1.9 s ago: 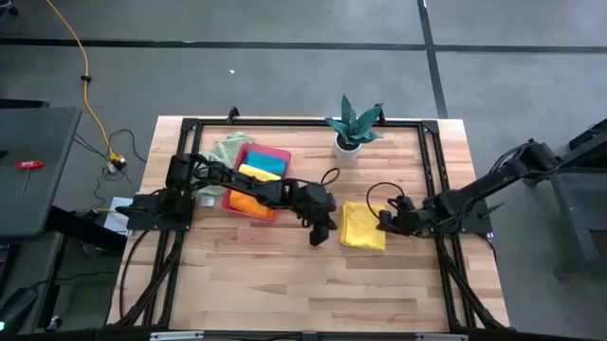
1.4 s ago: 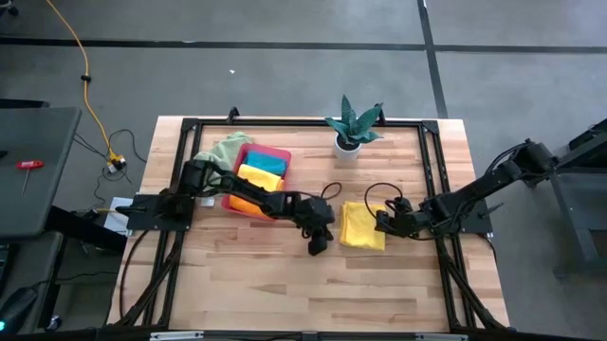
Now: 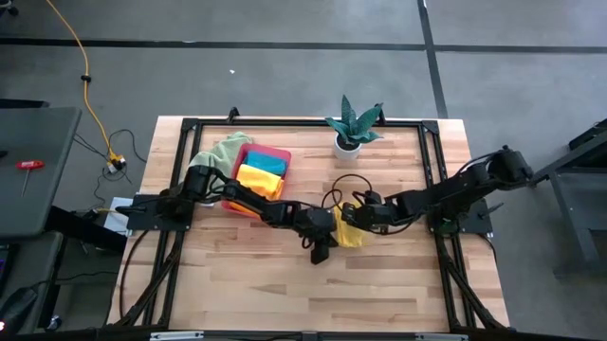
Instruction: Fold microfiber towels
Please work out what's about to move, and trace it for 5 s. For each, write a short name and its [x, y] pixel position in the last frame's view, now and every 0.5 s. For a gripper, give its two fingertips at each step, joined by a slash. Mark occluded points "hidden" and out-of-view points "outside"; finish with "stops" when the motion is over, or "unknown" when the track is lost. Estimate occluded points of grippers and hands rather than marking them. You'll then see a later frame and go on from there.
yellow microfiber towel: [350, 225] [346, 228] [343, 229] [339, 231] stops
robot's left gripper: [337, 247]/[337, 247] [336, 249]/[336, 249] [335, 247]/[335, 247] [328, 251]/[328, 251] [334, 232]/[334, 232] [343, 227]/[343, 227] [330, 221]/[330, 221] [335, 232]/[335, 232] [338, 247]/[338, 247] [332, 263]/[332, 263] [327, 240]/[328, 242]
robot's right gripper: [349, 223]/[349, 224] [340, 228]/[344, 229] [331, 233]/[340, 236] [348, 224]/[355, 224] [357, 220]/[357, 220] [393, 208]/[393, 208] [392, 206]/[392, 206] stops

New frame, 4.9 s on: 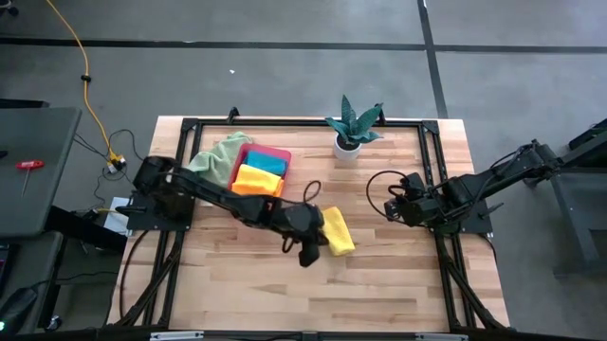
yellow microfiber towel: [337, 231] [337, 231] [337, 231] [337, 231] [338, 231] [337, 227] [332, 205] [301, 182] [271, 160] [271, 159] [265, 162]
robot's left gripper: [329, 243]/[329, 244] [322, 231]/[329, 240] [318, 225]/[330, 228] [318, 229]/[333, 230] [324, 233]/[337, 229] [331, 227]/[332, 227] [333, 199]/[333, 199] [300, 141]/[300, 141] [259, 153]/[259, 153] [266, 160]/[266, 160] [258, 161]/[258, 161]

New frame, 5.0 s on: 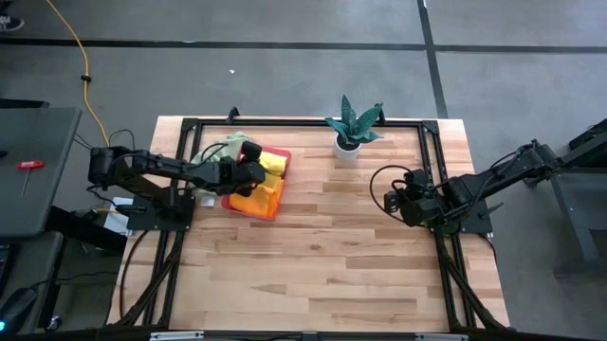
light green microfiber towel: [217, 164] [217, 164] [217, 164] [217, 164] [217, 164] [217, 164] [217, 164] [217, 164] [217, 164] [219, 161] [245, 124]
robot's left gripper: [258, 161]/[258, 161] [261, 166]/[262, 164] [263, 172]/[266, 165] [259, 169]/[263, 164] [269, 141]/[269, 139] [222, 137]/[229, 141] [199, 160]/[205, 167] [195, 166]/[199, 173] [194, 168]/[198, 173] [207, 135]/[207, 135] [218, 84]/[218, 84]
robot's right gripper: [389, 193]/[389, 193] [389, 193]/[389, 193] [389, 193]/[389, 193] [389, 194]/[389, 194] [385, 191]/[385, 191] [374, 186]/[374, 186] stops

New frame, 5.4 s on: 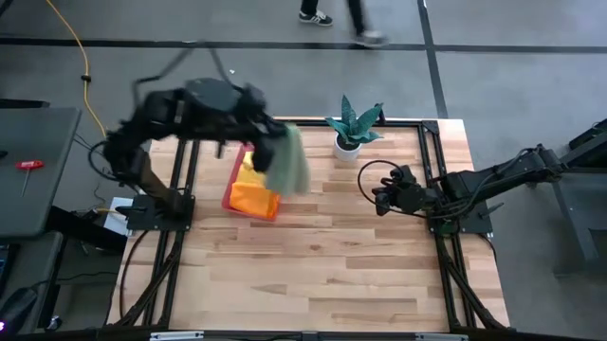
light green microfiber towel: [286, 160] [348, 220] [346, 227] [344, 234] [341, 237] [341, 238] [340, 234] stops
robot's left gripper: [291, 128]/[291, 128] [324, 166]/[324, 166] [342, 230]/[342, 230] [342, 222]/[342, 222] [340, 197]/[340, 197] [336, 214]/[336, 214] [335, 192]/[337, 198] [323, 197]/[326, 208] [309, 214]/[310, 226] [311, 219]/[312, 230] [310, 220]/[310, 222]
robot's right gripper: [372, 191]/[372, 191] [375, 192]/[375, 192] [377, 190]/[377, 190] [377, 185]/[377, 185] [379, 178]/[379, 178] stops

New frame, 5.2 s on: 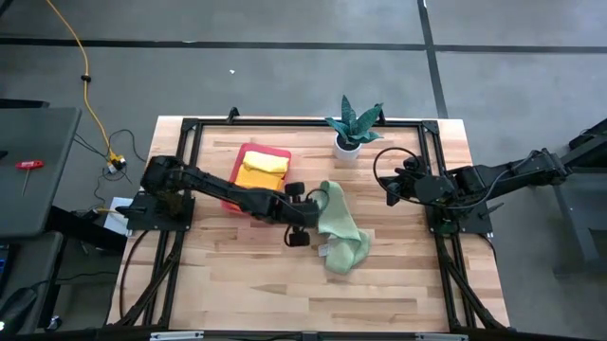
light green microfiber towel: [340, 229] [339, 228] [339, 228] [339, 228] [338, 228] [337, 213] [335, 190] [341, 173] [349, 179] [344, 206] [339, 233]
robot's left gripper: [311, 215]/[311, 215] [311, 199]/[311, 199] [309, 204]/[309, 204] [309, 205]/[309, 205] [309, 202]/[309, 202] [286, 190]/[286, 190] [269, 180]/[269, 180] [272, 130]/[272, 130] [288, 157]/[288, 157] [276, 241]/[276, 241] [266, 267]/[266, 267]
robot's right gripper: [378, 180]/[378, 180] [352, 189]/[352, 189] [336, 233]/[337, 222] [324, 241]/[323, 226] [323, 233]/[323, 230] [341, 209]/[341, 209] [373, 171]/[373, 171] [415, 142]/[415, 142] [406, 178]/[406, 178] [387, 235]/[387, 235] [385, 288]/[385, 288]

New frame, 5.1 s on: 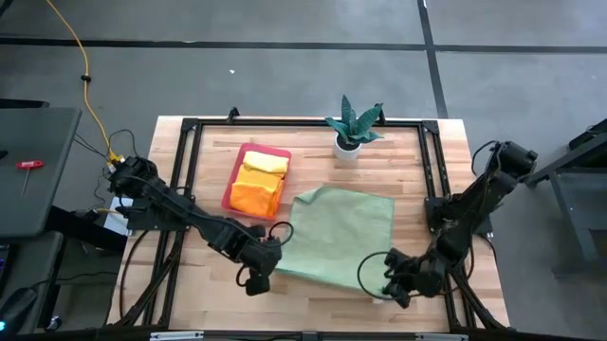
robot's left gripper: [268, 267]/[268, 267] [269, 290]/[269, 290] [293, 239]/[293, 239] [302, 211]/[302, 211] [300, 211]/[300, 211] [300, 202]/[300, 203] [298, 196]/[301, 200] [302, 189]/[306, 200] [316, 231]/[318, 241] [314, 232]/[315, 243] [311, 208]/[313, 218]
robot's right gripper: [385, 292]/[385, 292] [392, 318]/[392, 318] [395, 253]/[395, 253] [401, 231]/[401, 231] [401, 227]/[401, 227] [401, 226]/[401, 226] [399, 225]/[408, 222] [403, 236]/[416, 234] [396, 251]/[410, 250] [386, 250]/[398, 252] [391, 245]/[392, 245]

